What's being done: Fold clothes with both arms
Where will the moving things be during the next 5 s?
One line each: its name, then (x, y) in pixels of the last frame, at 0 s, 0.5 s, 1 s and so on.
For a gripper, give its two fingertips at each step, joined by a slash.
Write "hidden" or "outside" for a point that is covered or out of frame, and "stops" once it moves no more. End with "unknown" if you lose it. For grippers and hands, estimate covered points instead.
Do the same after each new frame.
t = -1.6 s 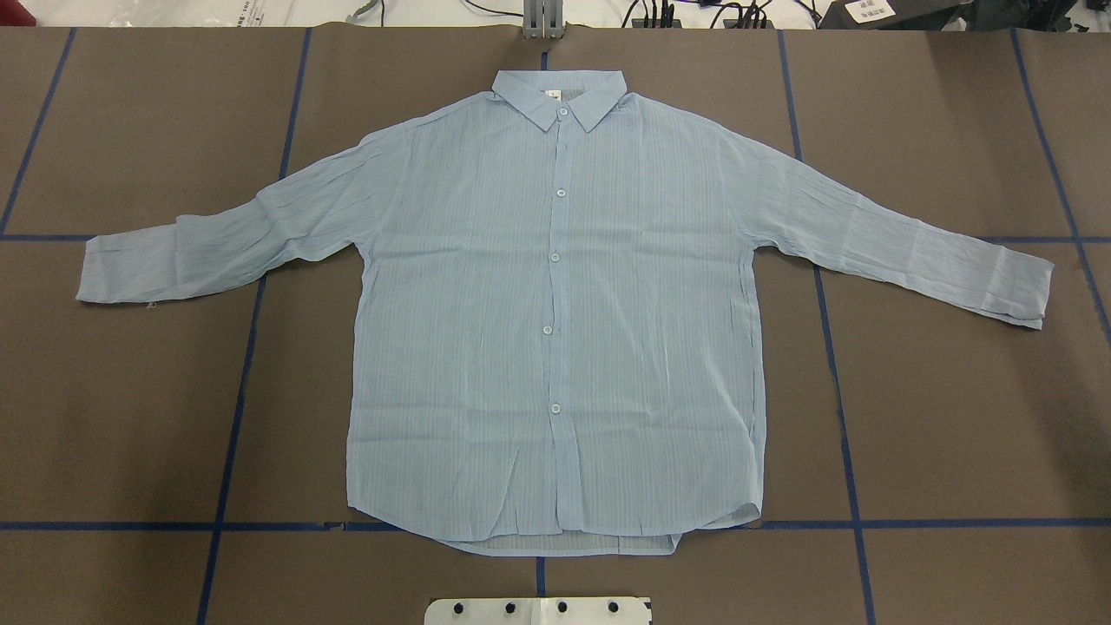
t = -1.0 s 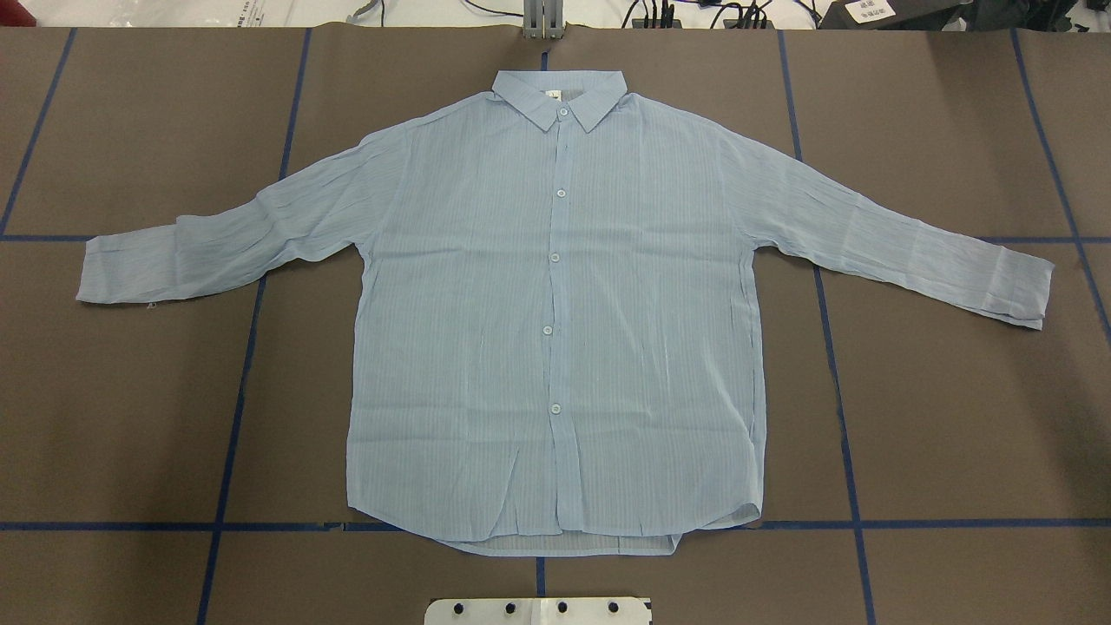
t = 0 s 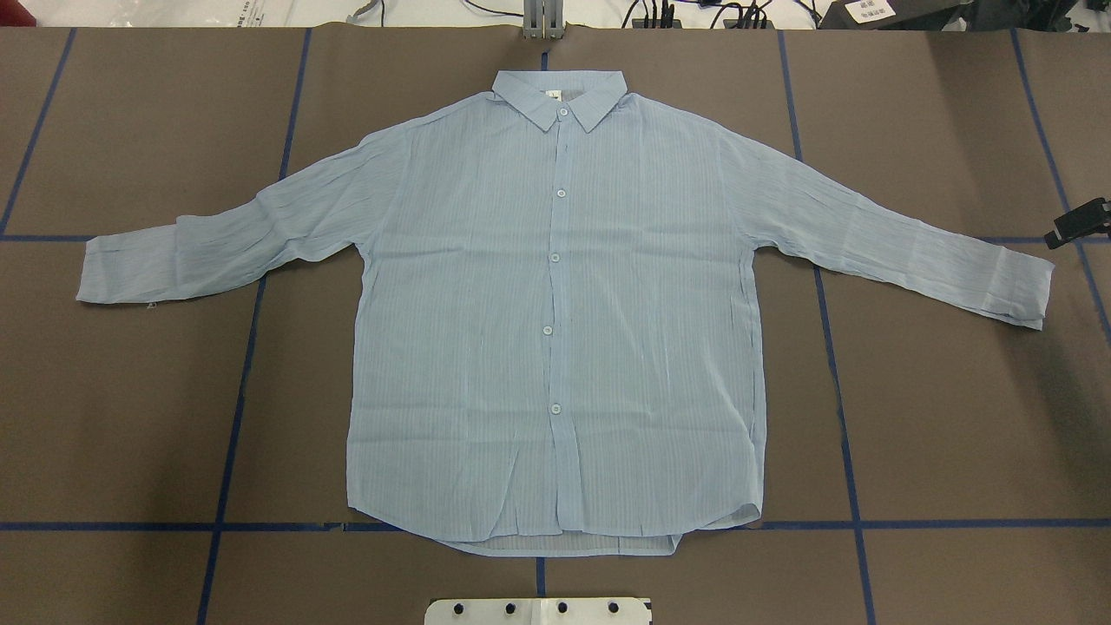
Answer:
light blue button-up shirt: (559, 302) (559, 302) (559, 302) (559, 302) (559, 302) (559, 302) (554, 302) (543, 304) (531, 307) stops
robot's right gripper: (1049, 243)/(1106, 235) (1032, 245)/(1083, 232) (1027, 259)/(1071, 244) (1025, 269)/(1064, 256) (1033, 267)/(1045, 263) (1022, 262)/(1023, 262) (943, 231)/(943, 231) (743, 199)/(743, 200) (558, 135)/(559, 136) (484, 145)/(485, 146) (463, 154)/(465, 155)

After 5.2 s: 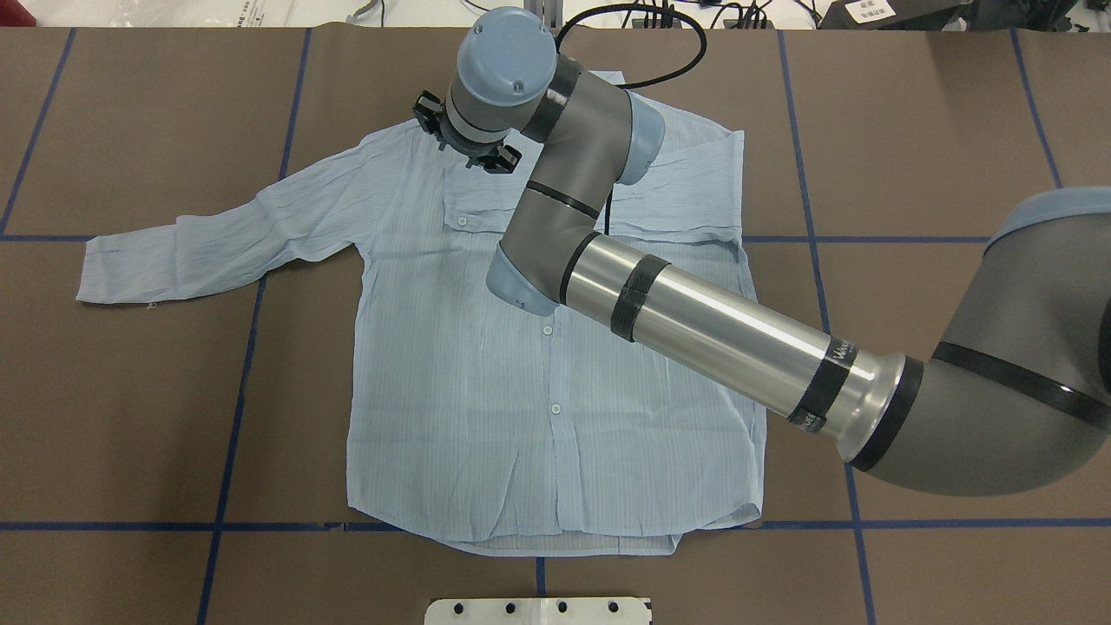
robot's left gripper: outside outside outside/(35, 220) (42, 239)/(93, 241) (48, 251)/(99, 252) (58, 273)/(107, 273) (66, 290)/(100, 290) (70, 296)/(92, 295) (75, 296)/(89, 296) (81, 296)/(85, 296) (85, 293)/(86, 293)
robot's right gripper: (447, 148)/(467, 161) (426, 145)/(479, 179) (491, 172)/(545, 207) (564, 178)/(617, 215) (619, 191)/(673, 226) (657, 188)/(711, 224) (667, 193)/(723, 228) stops

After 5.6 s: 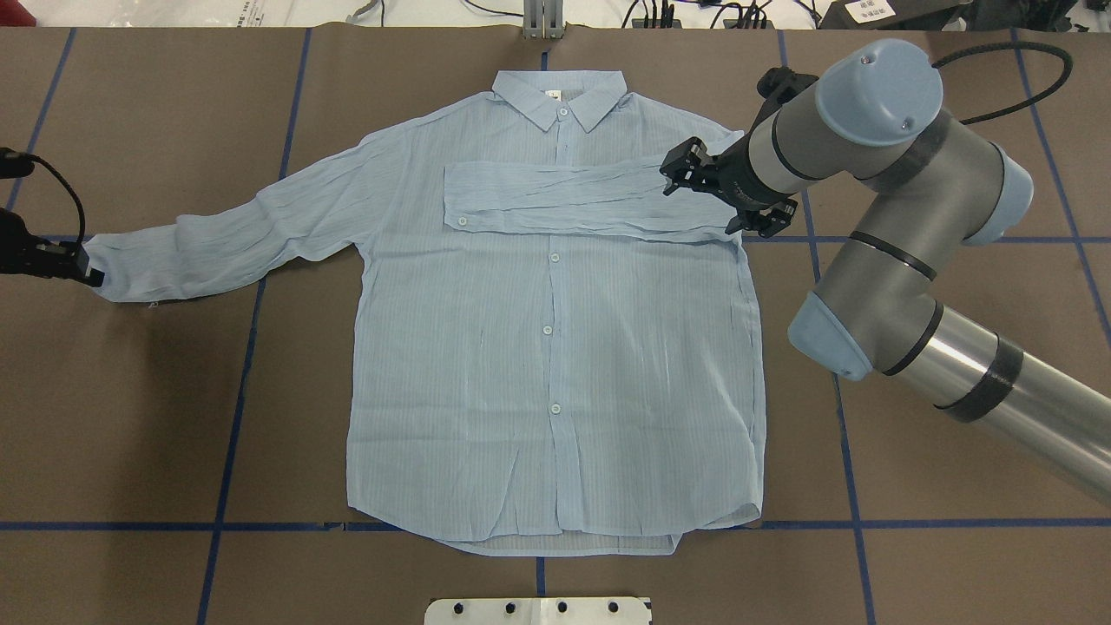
light blue button-up shirt: (528, 309) (537, 311) (549, 314) (552, 317) stops
robot's left gripper: (102, 280)/(102, 280) (204, 223)/(204, 223) (411, 210)/(412, 210) (581, 198)/(582, 197) (632, 205)/(632, 204) (653, 211)/(665, 205) (623, 229)/(683, 194) (511, 277)/(569, 244) (464, 298)/(521, 265) (463, 305)/(522, 273) (465, 310)/(523, 278)
robot's right gripper: (670, 192)/(727, 227) (707, 192)/(764, 227) (780, 191)/(840, 221) (817, 188)/(878, 218) (822, 191)/(883, 220) (818, 201)/(878, 230) (776, 276)/(838, 303) (739, 378)/(800, 411) (727, 420)/(785, 459) (727, 457)/(784, 496) (722, 487)/(780, 523)

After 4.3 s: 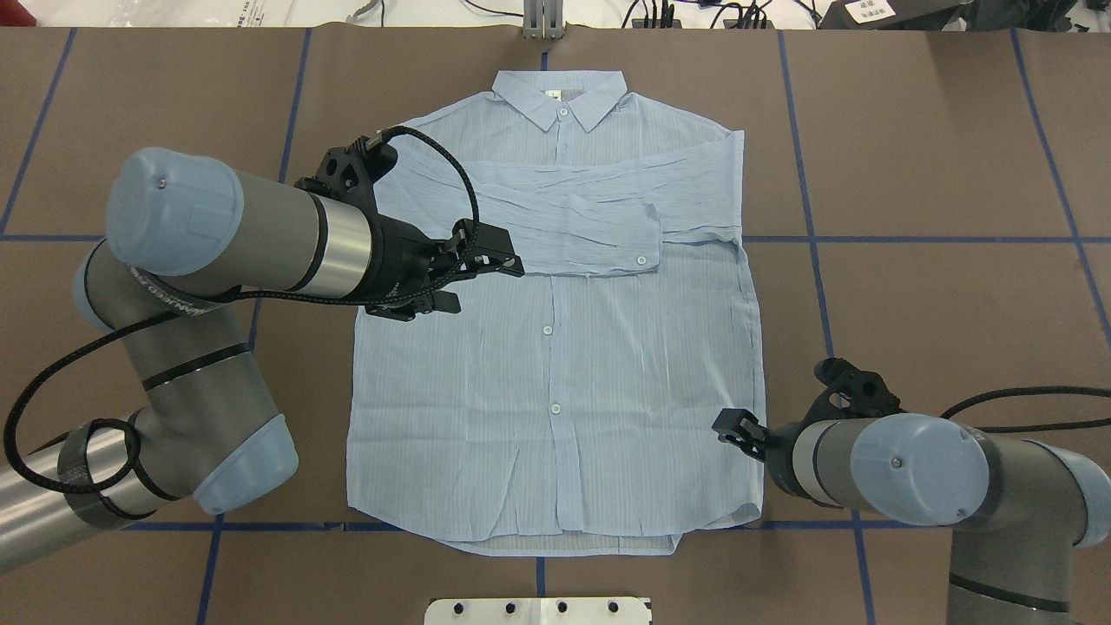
robot's left gripper: (462, 302)/(520, 269) (464, 308)/(523, 276) (465, 310)/(523, 278) (465, 310)/(523, 278) (460, 340)/(518, 307) (419, 454)/(482, 427) (352, 490)/(412, 469) (333, 496)/(388, 478) (333, 500)/(383, 484) (342, 498)/(371, 488) (346, 497)/(367, 490)
robot's right gripper: (725, 434)/(782, 474) (729, 477)/(787, 514) (720, 491)/(774, 525) (739, 499)/(751, 507) (747, 489)/(747, 489) stops

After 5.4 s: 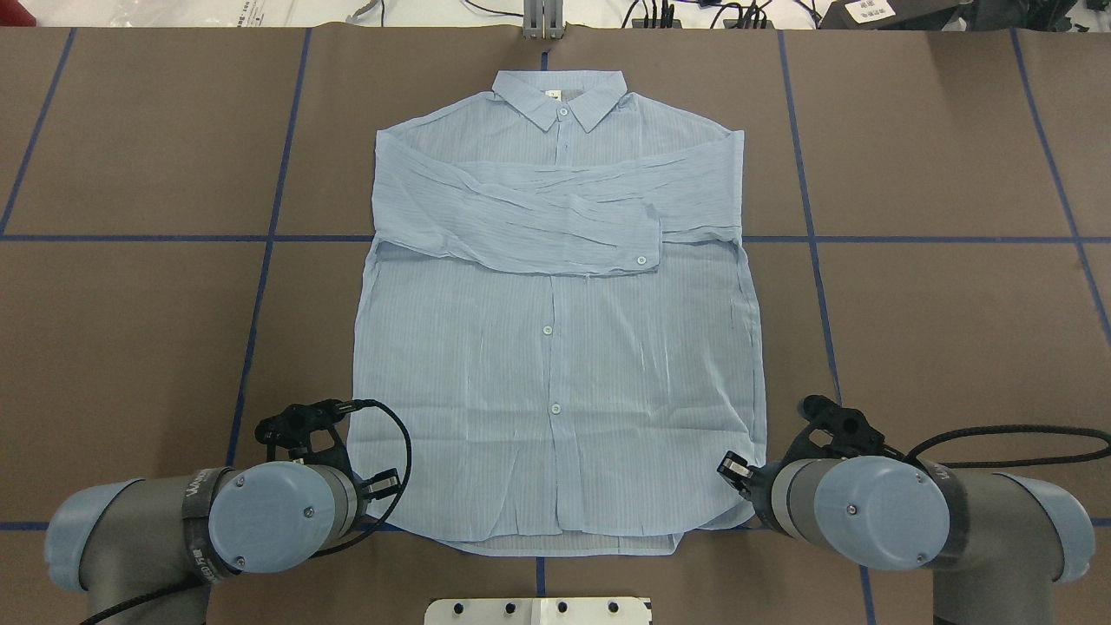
light blue button-up shirt: (557, 319) (557, 319) (560, 320) (563, 321) (566, 321) (562, 282) (559, 237) (556, 216) (557, 208) stops
robot's left gripper: (346, 499)/(367, 492) (346, 501)/(366, 494) (359, 499)/(360, 499) (376, 516)/(377, 516) (377, 446)/(377, 446) (354, 276)/(354, 276) (360, 205)/(361, 205) (364, 163)/(364, 163) (370, 148)/(370, 148) stops
robot's right gripper: (746, 489)/(747, 489) (747, 490)/(747, 490) (747, 490)/(747, 491) (753, 486)/(753, 486) (777, 443)/(777, 443) (742, 313)/(742, 314) (735, 209)/(735, 209) (716, 133)/(717, 133) (711, 108)/(711, 108) (721, 111)/(721, 111) (726, 115)/(726, 115)

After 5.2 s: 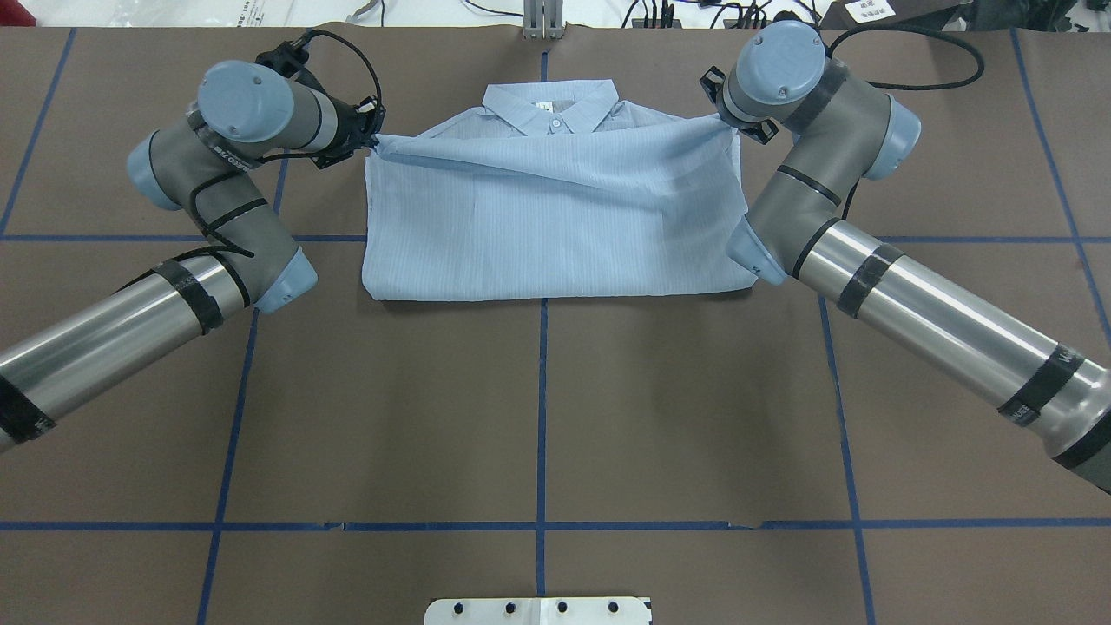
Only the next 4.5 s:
robot's left gripper: (374, 142)/(374, 142) (363, 137)/(369, 132) (342, 133)/(354, 126) (336, 136)/(348, 128) stops
robot's right gripper: (728, 117)/(728, 117) (729, 120)/(730, 120) (736, 111)/(745, 120) (728, 108)/(763, 144) (727, 182)/(764, 219) (733, 219)/(768, 253) (740, 243)/(757, 260) (742, 247)/(756, 261) (743, 248)/(772, 275) (747, 257)/(758, 267)

